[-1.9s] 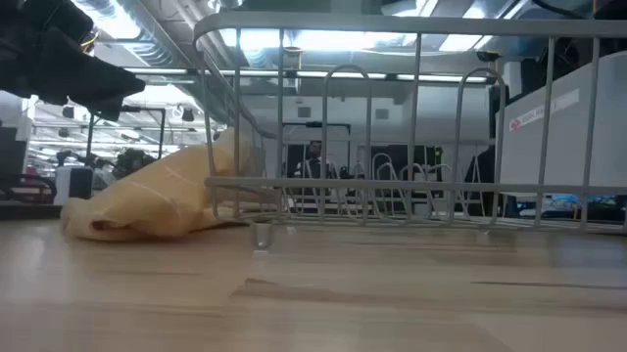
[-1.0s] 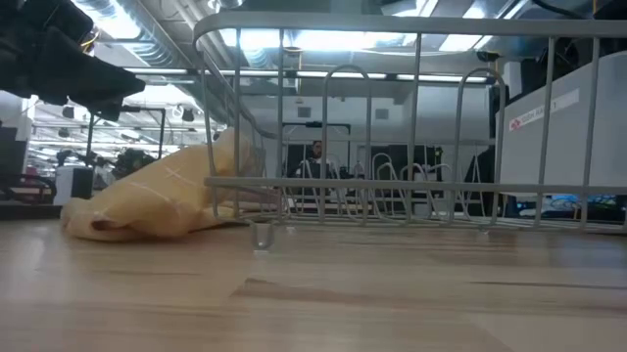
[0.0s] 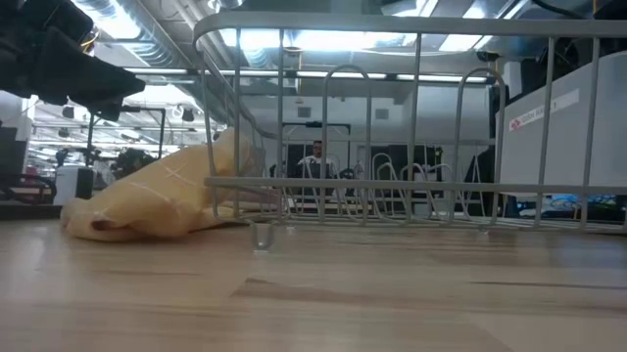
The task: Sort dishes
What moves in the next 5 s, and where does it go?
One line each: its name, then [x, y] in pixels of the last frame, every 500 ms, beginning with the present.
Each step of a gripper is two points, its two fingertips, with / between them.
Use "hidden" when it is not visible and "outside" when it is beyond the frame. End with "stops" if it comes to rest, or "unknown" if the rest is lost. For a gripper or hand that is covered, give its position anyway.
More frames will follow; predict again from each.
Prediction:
robot's left gripper: [142, 87]/[134, 82] [142, 86]/[134, 81] [149, 13]/[142, 3] [175, 65]/[172, 55] [192, 107]/[192, 99] [196, 130]/[198, 119] [219, 140]/[223, 131] [234, 167]/[241, 163] [243, 158]/[251, 154] [246, 160]/[248, 158] [246, 160]/[248, 159]

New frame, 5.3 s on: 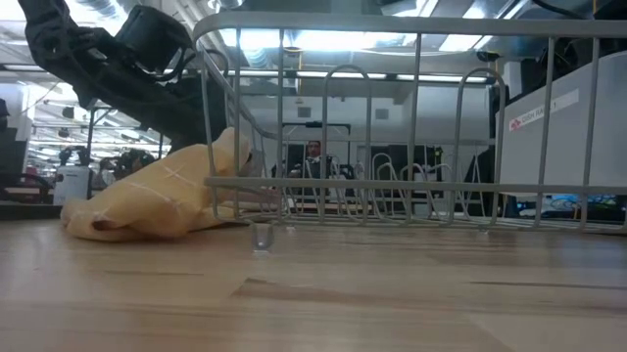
robot's left gripper: [245, 161]/[249, 158] [242, 165]/[252, 157] [246, 163]/[256, 154] [260, 167]/[270, 161] [264, 160]/[266, 159] [259, 124]/[261, 123] [209, 123]/[211, 122] [177, 158]/[180, 157] [177, 155]/[180, 154] [186, 163]/[188, 162] [187, 175]/[189, 175]

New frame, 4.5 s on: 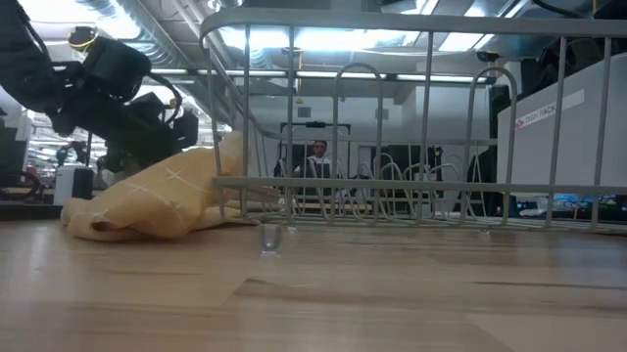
robot's left gripper: [186, 163]/[188, 162] [187, 175]/[189, 175] [190, 180]/[194, 178] [185, 192]/[195, 187] [190, 195]/[201, 188] [192, 184]/[203, 176] [182, 182]/[192, 173] [180, 179]/[190, 168] [201, 151]/[206, 138] [225, 100]/[226, 89] [243, 160]/[247, 157]

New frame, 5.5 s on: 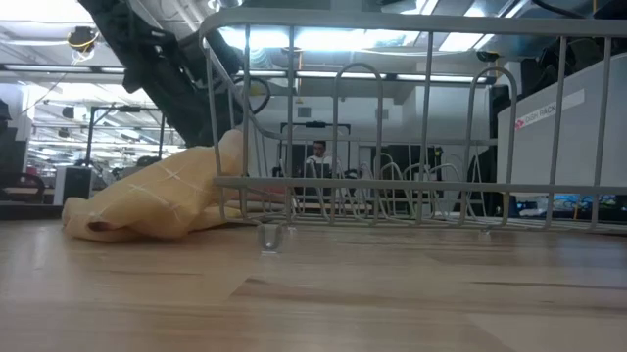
translucent green plate: hidden hidden hidden hidden [225, 149] [228, 114] [249, 53] [262, 63] [275, 84] [280, 101] [281, 115]
robot's left gripper: [244, 187]/[248, 186] [241, 196]/[245, 197] [240, 196]/[242, 196] [244, 186]/[244, 186] [241, 130]/[241, 130] [239, 77]/[239, 77] outside outside [274, 5]/[274, 5] [273, 46]/[273, 46] [271, 53]/[271, 51]
robot's right gripper: [491, 118]/[489, 129] [491, 118]/[489, 129] [491, 118]/[489, 129] [491, 118]/[489, 129] [485, 88]/[482, 102] [484, 81]/[481, 95] stops

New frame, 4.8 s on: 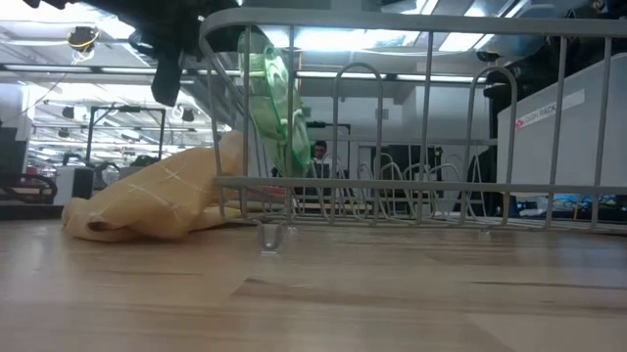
translucent green plate: [278, 108] [285, 123] [282, 155] [281, 168] stops
pink plate: [245, 194] [245, 194] [245, 194] [245, 194] [245, 194] [245, 194] [244, 192] [243, 190] [242, 172] [243, 186] [243, 186]
robot's left gripper: [273, 48]/[273, 48] [269, 61]/[273, 51] [266, 76]/[272, 61] [255, 14]/outside [180, 116]/[185, 112] [195, 165]/[197, 166] [197, 181]/[198, 184] [202, 186]/[203, 188] [200, 201]/[200, 203] [219, 195]/[219, 196] [220, 193]/[220, 193]

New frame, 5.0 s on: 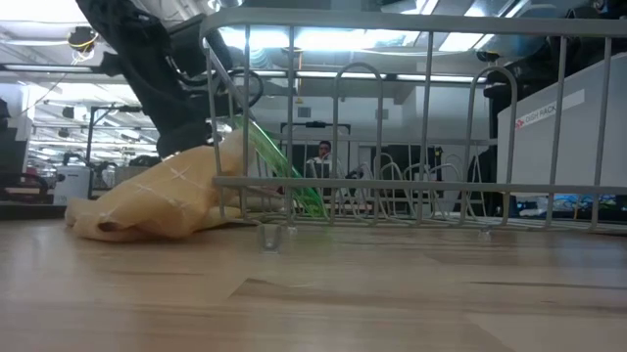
pink plate: [243, 186] [243, 186] [243, 186] [243, 186] [243, 179] [243, 173] [243, 167] [241, 163] [241, 163] [241, 160] [241, 156]
robot's left gripper: [220, 193]/[220, 193] [215, 194]/[215, 195] [215, 194]/[215, 194] [216, 194]/[215, 194] [217, 193]/[216, 194] [230, 182]/[230, 182] [238, 168]/[238, 168] [241, 164]/[241, 164] [241, 164]/[241, 164] [241, 164]/[241, 165] [234, 170]/[236, 171]
robot's right gripper: [484, 81]/[481, 95] [487, 20]/[484, 39] [411, 16]/[415, 31] [304, 65]/[310, 80] [271, 128]/[279, 139] [285, 142]/[295, 152] [288, 144]/[298, 154] [281, 140]/[291, 150] [283, 143]/[287, 147] stops

